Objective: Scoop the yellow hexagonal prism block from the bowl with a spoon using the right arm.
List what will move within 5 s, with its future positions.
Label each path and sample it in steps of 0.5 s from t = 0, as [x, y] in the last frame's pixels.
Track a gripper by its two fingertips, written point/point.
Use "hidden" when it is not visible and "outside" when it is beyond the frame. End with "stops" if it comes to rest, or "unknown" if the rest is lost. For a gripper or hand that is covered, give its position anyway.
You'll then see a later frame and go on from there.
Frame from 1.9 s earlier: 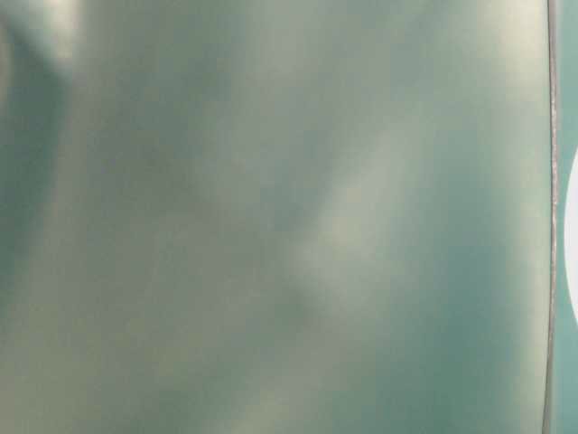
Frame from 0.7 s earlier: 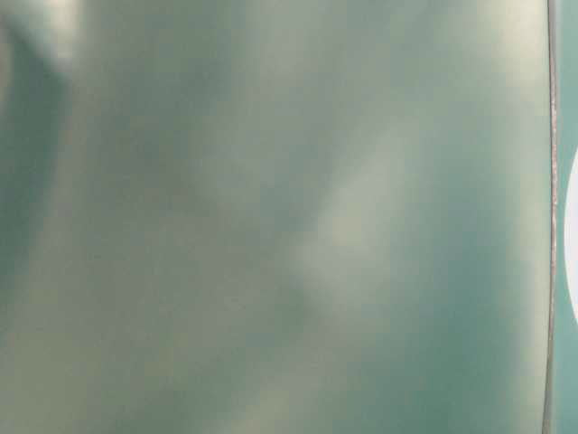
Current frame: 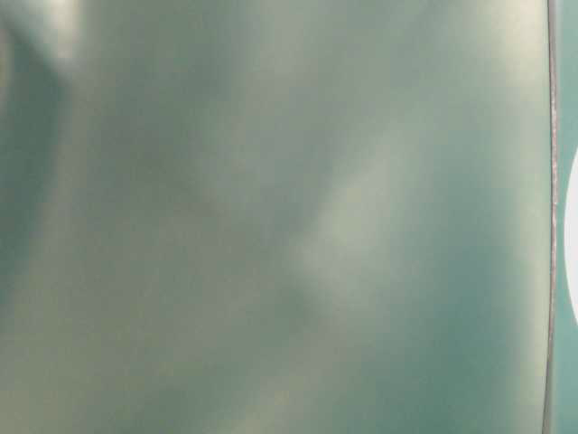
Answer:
red plastic spoon: hidden hidden hidden hidden [522, 61] [502, 81] [523, 117] [531, 127] [552, 116] [563, 114] [567, 117]
robot's right gripper: outside outside outside outside outside/[477, 1] [450, 39]/[454, 51] [493, 108]/[491, 109] [497, 118]/[492, 115] [540, 107]/[531, 104] outside/[569, 100] outside

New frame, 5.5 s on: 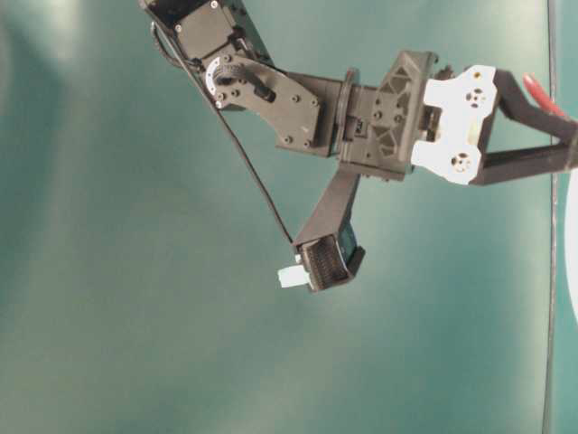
red plastic spoon: [571, 119] [567, 145] [565, 170] [556, 204] [555, 204] [556, 207] [559, 207] [561, 211] [541, 211] [508, 207] [477, 203]
robot's right gripper: outside outside outside [576, 254]/[563, 237] [576, 254]/[563, 236] [576, 257]/[564, 240] outside/[567, 241] [573, 253]/[561, 237] [548, 231]/[539, 217] [503, 214]/[500, 203] [452, 172]/[455, 165]

